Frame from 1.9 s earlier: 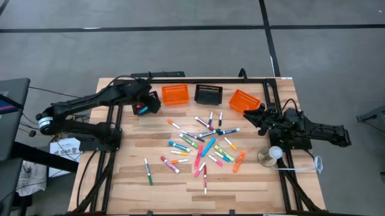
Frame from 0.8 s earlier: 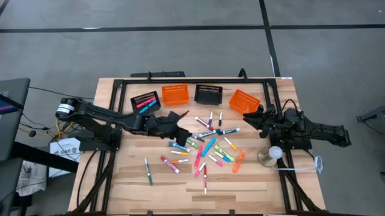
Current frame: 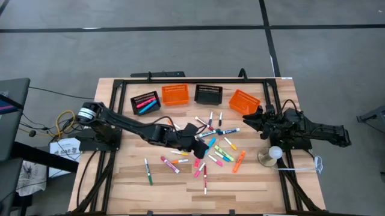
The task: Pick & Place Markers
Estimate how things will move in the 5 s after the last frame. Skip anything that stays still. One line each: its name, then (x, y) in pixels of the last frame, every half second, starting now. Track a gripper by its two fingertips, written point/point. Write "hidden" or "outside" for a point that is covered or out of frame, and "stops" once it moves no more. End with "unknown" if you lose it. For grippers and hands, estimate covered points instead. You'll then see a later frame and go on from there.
robot's left gripper: (205, 145)/(209, 148) (201, 153)/(205, 155) (203, 158)/(208, 160) (201, 158)/(205, 159) (203, 154)/(207, 155) (203, 153)/(207, 154) (201, 153)/(207, 154) (200, 153)/(210, 155) (196, 149)/(205, 151) (195, 154)/(204, 156) (194, 155)/(204, 157)

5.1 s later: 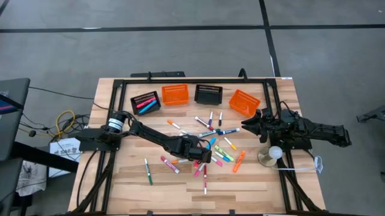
pink highlighter: (199, 156) (199, 156) (199, 157) (197, 155) (196, 154) (197, 151) (195, 144) (193, 136) (198, 127) hidden hidden
robot's left gripper: (194, 155)/(203, 157) (194, 158)/(203, 160) (190, 158)/(198, 161) (191, 157)/(197, 158) (193, 157)/(195, 157) (194, 155)/(197, 155) (196, 148)/(199, 148) (193, 144)/(196, 144) (196, 125)/(199, 127) (196, 118)/(199, 120) (175, 113)/(177, 115)

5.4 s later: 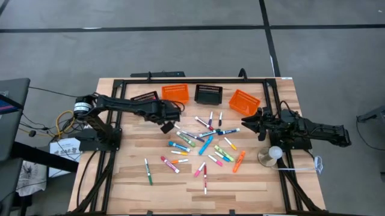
robot's left gripper: (159, 113)/(160, 116) (143, 99)/(145, 101) (140, 95)/(141, 97) (142, 100)/(143, 102) (144, 101)/(145, 103) (144, 102)/(146, 104) (143, 102)/(146, 106) (143, 100)/(149, 104) (165, 103)/(169, 107) (183, 117)/(186, 122) (184, 119)/(187, 123)
robot's right gripper: (241, 123)/(241, 120) (241, 122)/(241, 119) (241, 122)/(241, 119) (241, 123)/(241, 119) (241, 123)/(241, 119) (241, 122)/(241, 118) (241, 122)/(241, 118) (242, 120)/(242, 117) (242, 124)/(242, 121) (243, 133)/(241, 129) (239, 144)/(237, 140)

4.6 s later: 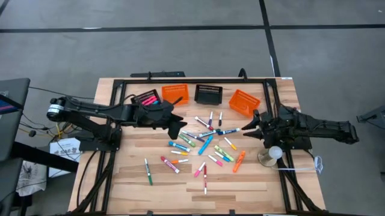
robot's right gripper: (243, 135)/(241, 131) (236, 144)/(234, 140) (219, 132)/(218, 127) (211, 137)/(210, 133) (228, 160)/(226, 156) (240, 168)/(238, 163) (243, 166)/(238, 159) (242, 164)/(237, 157) (241, 164)/(236, 157) (240, 162)/(238, 159) (242, 161)/(241, 159)

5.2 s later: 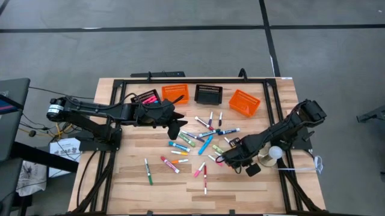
orange highlighter: hidden (230, 168) (221, 161) (211, 155) (202, 148) (191, 140) (186, 133) (184, 128) (182, 125) stops
robot's left gripper: (185, 116)/(187, 122) (185, 116)/(188, 122) (185, 125)/(186, 132) (177, 127)/(177, 134) (170, 133)/(170, 139) (174, 136)/(173, 142) (177, 133)/(175, 139) (178, 125)/(177, 133) (178, 121)/(177, 128) (179, 117)/(178, 125) (181, 116)/(180, 124)
robot's right gripper: (242, 162)/(241, 160) (231, 170)/(230, 168) (211, 162)/(210, 161) (208, 157)/(207, 156) (205, 154)/(204, 153) (187, 141)/(187, 139) (184, 136)/(184, 134) (183, 130)/(182, 129) (181, 125)/(181, 124) stops

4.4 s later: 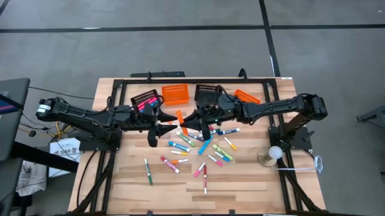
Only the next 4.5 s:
orange highlighter: (182, 122) (181, 122) (181, 122) (180, 123) (177, 125) (177, 125) (176, 124) (168, 116) (158, 106) (153, 99)
robot's left gripper: (178, 118)/(177, 126) (181, 116)/(180, 125) (182, 116)/(181, 125) (185, 116)/(184, 124) (185, 118)/(184, 124) (185, 121)/(184, 123) (185, 120)/(185, 122) (169, 110)/(170, 111) (162, 104)/(163, 105) (156, 95)/(158, 96)
robot's right gripper: (181, 125)/(180, 123) (180, 125)/(180, 124) (180, 122)/(180, 121) (179, 125)/(179, 123) (176, 127)/(176, 126) (176, 127)/(176, 126) (178, 131)/(177, 127) (183, 138)/(182, 133) (186, 129)/(185, 125) (189, 109)/(187, 105)

